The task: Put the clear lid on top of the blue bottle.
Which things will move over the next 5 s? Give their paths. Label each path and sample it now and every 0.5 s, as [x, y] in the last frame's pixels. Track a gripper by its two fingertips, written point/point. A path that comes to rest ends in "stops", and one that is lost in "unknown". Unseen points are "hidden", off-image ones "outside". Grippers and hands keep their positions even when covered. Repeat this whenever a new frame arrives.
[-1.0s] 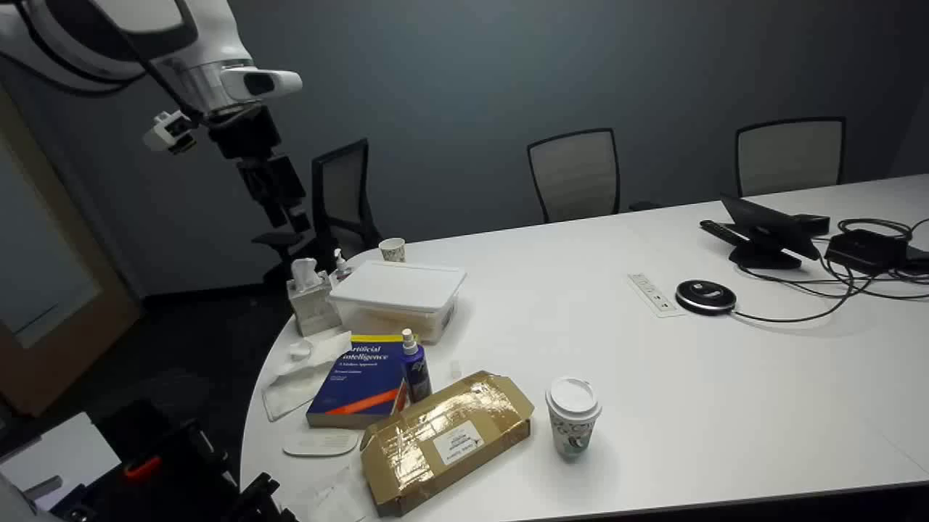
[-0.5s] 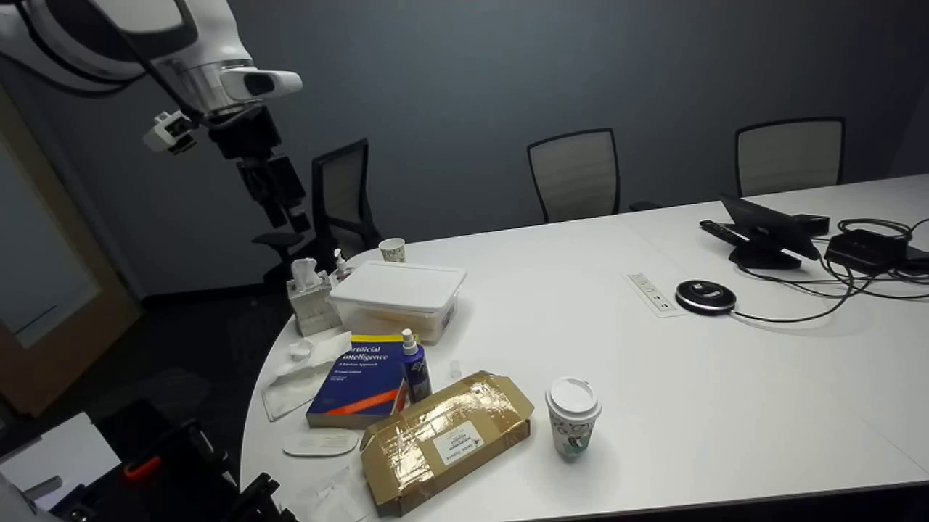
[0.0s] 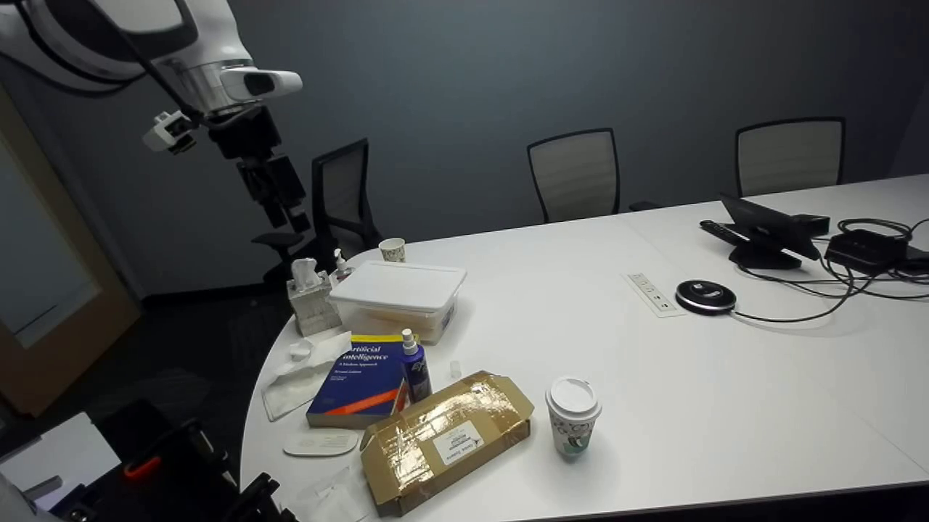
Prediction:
small clear plastic lid: [454, 370] [454, 370] [454, 370] [454, 370] [454, 370] [454, 370] [454, 370] [456, 369] [458, 366] [476, 339] [465, 293]
gripper: [304, 229]/[282, 224] [349, 217]/[325, 211] [437, 251]/[411, 239] [447, 309]/[423, 295] [451, 352]/[430, 334] [459, 361]/[438, 343] [460, 367]/[443, 352] [454, 367]/[449, 362] [455, 366]/[450, 361] [478, 339]/[473, 335] [473, 289]/[467, 285]

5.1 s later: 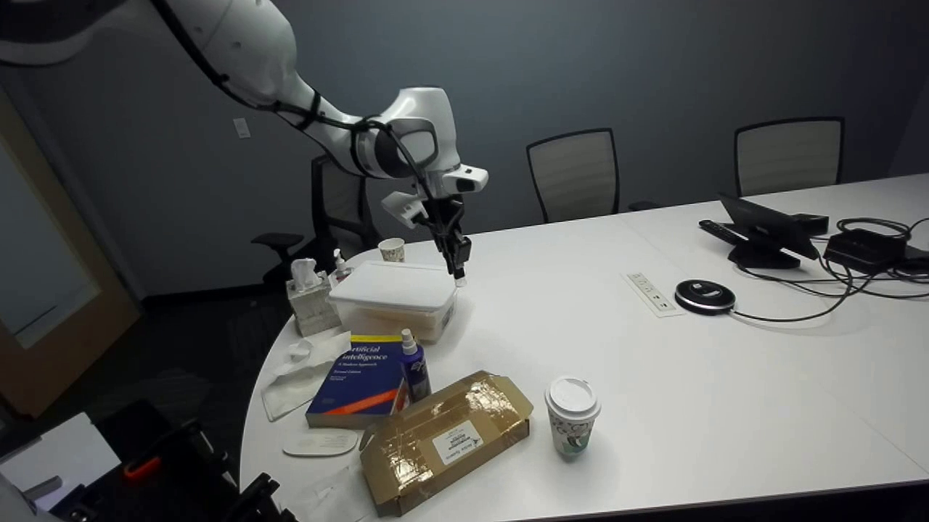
small clear plastic lid: [460, 280] [427, 293] [395, 307] [398, 310] [396, 313] [396, 318] [395, 323] [397, 327] [402, 329] stops
gripper: [461, 278]/[456, 274] [404, 273]/[402, 269] [388, 303]/[388, 297] [396, 307]/[396, 301] [394, 308]/[395, 302] [392, 318]/[393, 311] [392, 322]/[393, 315] [395, 326]/[396, 319] [400, 324]/[400, 316] stops

